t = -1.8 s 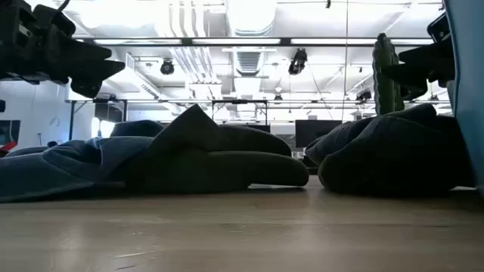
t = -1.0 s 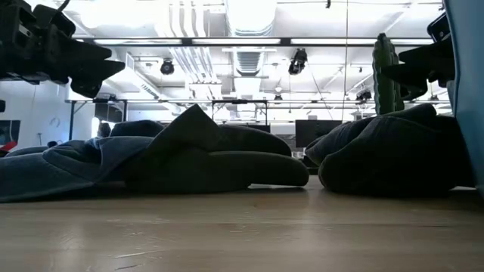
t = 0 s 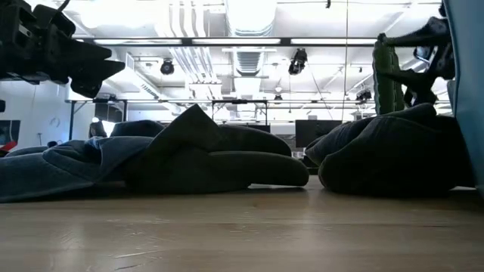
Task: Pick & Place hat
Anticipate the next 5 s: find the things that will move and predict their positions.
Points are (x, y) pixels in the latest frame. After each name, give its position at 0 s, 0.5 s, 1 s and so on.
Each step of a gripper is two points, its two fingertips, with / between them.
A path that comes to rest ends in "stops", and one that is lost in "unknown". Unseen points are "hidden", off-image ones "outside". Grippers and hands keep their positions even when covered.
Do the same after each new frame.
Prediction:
dark grey cap: (393, 151) (393, 151) (393, 151) (393, 151) (393, 151) (388, 142) (379, 126) (371, 110) (384, 54) (430, 13) hidden
blue plastic bin: (473, 91) (473, 91) (473, 91) (473, 91) (473, 91) (474, 94) (477, 100) (479, 106) (479, 106) hidden (442, 91)
right gripper: (382, 41)/(380, 74) (388, 77)/(383, 107) (392, 108)/(384, 120) (396, 137)/(383, 137) (395, 145)/(386, 143) (393, 131)/(387, 130) (390, 111)/(385, 109) (388, 91)/(383, 89) outside outside outside

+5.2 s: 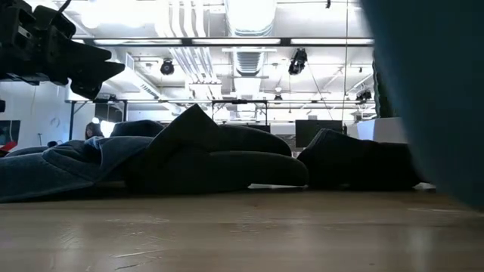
blue plastic bin: (442, 91) (333, 83) (329, 87) (374, 83) (389, 132) stops
dark blue-grey cap: (121, 140) (121, 140) (121, 140) (121, 140) (121, 140) (121, 140) (121, 140) (120, 141) (120, 142) (119, 143) (110, 136)
left gripper: (111, 54)/(125, 66) (111, 54)/(125, 66) (111, 54)/(125, 66) (111, 54)/(125, 66) (111, 54)/(125, 66) (102, 0)/(119, 24) (123, 39)/(121, 65) (107, 81)/(119, 96) (92, 123)/(117, 128) (82, 157)/(112, 154) (90, 143)/(98, 141)

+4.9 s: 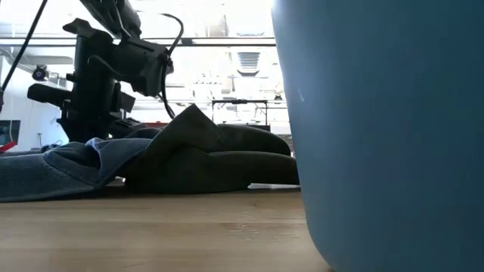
dark blue-grey cap: (117, 145) (82, 101) (199, 59) (199, 122) hidden hidden hidden hidden hidden hidden hidden
blue denim cap: (72, 168) (72, 168) (72, 168) (72, 168) (72, 168) (72, 168) (72, 168) (72, 168) (73, 163) (133, 138) (144, 136)
olive green cap: (208, 141) (208, 141) (208, 141) (208, 141) (208, 141) (208, 141) (208, 140) (205, 139) (200, 130) (217, 78) hidden
olive green cap: (221, 170) (221, 170) (221, 170) (221, 170) (221, 170) (221, 170) (221, 170) (220, 170) (218, 168) (229, 166) (233, 165)
left gripper: (91, 159)/(98, 157) (89, 79)/(95, 78) (189, 47)/(194, 45) (185, 113)/(190, 112) (177, 121)/(186, 122) (138, 119)/(146, 113) (106, 121)/(113, 110) (102, 139)/(108, 132) (100, 148)/(104, 145) outside outside
right gripper: outside outside outside outside outside outside outside outside (262, 131)/(257, 128) (264, 51)/(259, 47) outside

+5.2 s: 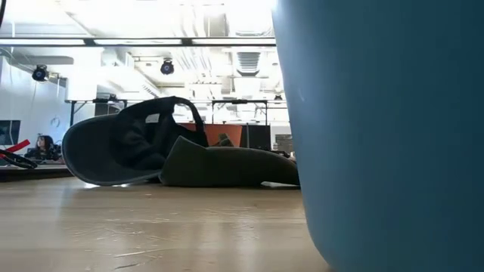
olive green cap: hidden hidden (238, 4) (239, 7) (236, 8) (231, 11) (229, 19) (248, 19) (147, 4) hidden hidden
left gripper: outside (190, 14)/(194, 11) outside outside (224, 7)/(227, 2) (222, 19)/(227, 11) (217, 23)/(222, 18) (225, 8)/(230, 4) outside outside outside

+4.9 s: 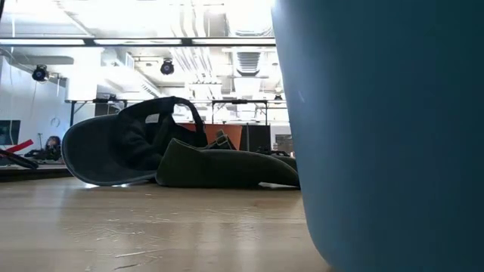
olive green cap: hidden hidden (19, 38) hidden hidden hidden (4, 128) (11, 134) (21, 142) stops
clear plastic bin: hidden hidden (38, 132) (24, 124) (10, 115) hidden (19, 117) (33, 119) (50, 121) stops
right gripper: outside outside outside outside outside outside outside outside outside (314, 136)/(299, 134) (299, 166)/(290, 163)

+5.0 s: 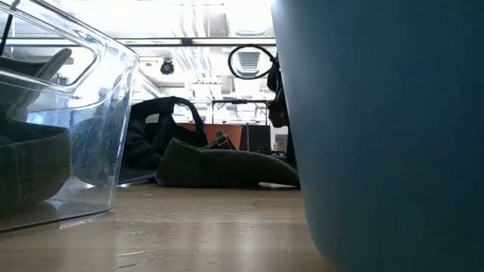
olive green cap: (231, 166) (231, 156) (244, 65) (231, 54) (209, 29) (201, 23) (180, 11) (163, 2) hidden (155, 1) hidden
right gripper: (299, 166)/(290, 163) (287, 152)/(282, 150) (293, 57)/(288, 54) outside outside outside outside outside outside outside outside

